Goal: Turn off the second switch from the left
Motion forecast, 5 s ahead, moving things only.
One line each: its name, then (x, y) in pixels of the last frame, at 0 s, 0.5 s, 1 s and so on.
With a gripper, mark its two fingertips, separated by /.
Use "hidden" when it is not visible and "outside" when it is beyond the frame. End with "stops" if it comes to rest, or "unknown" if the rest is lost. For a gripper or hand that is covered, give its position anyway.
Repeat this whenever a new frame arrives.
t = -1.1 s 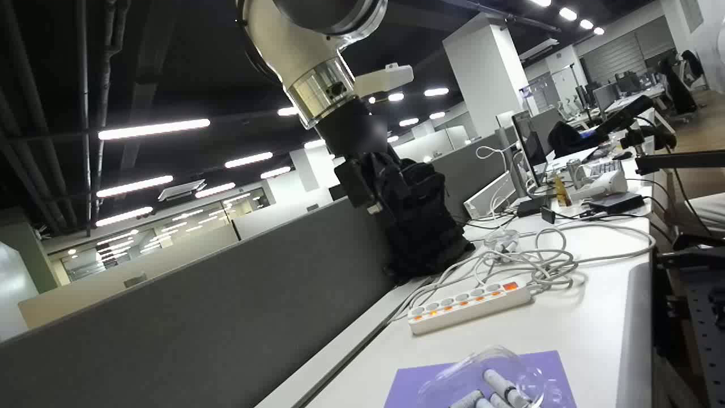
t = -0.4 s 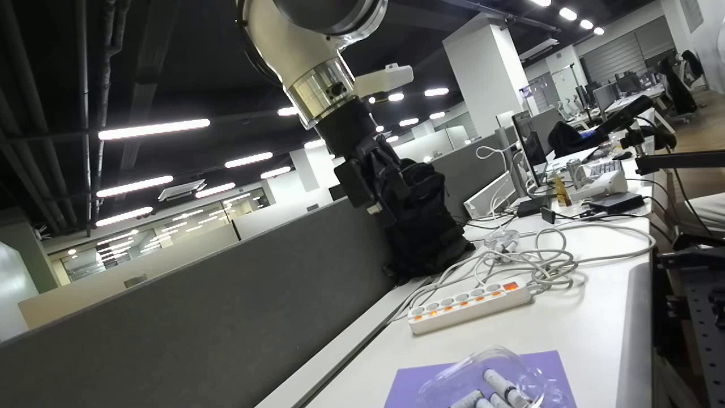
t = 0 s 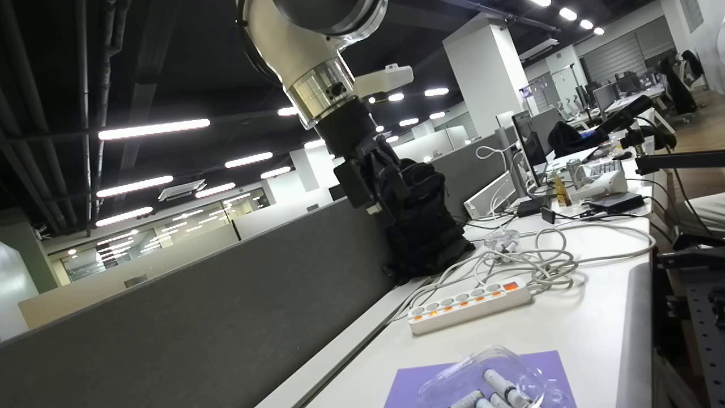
black robot gripper: (400, 222)/(391, 227) (402, 241)/(399, 242) (420, 267)/(417, 267) (424, 270)/(420, 270) (427, 273)/(423, 273) (433, 278)/(429, 278) (445, 288)/(442, 288) (445, 294)/(442, 295) (440, 301)/(437, 301) (435, 307)/(432, 307) (434, 311)/(431, 311)

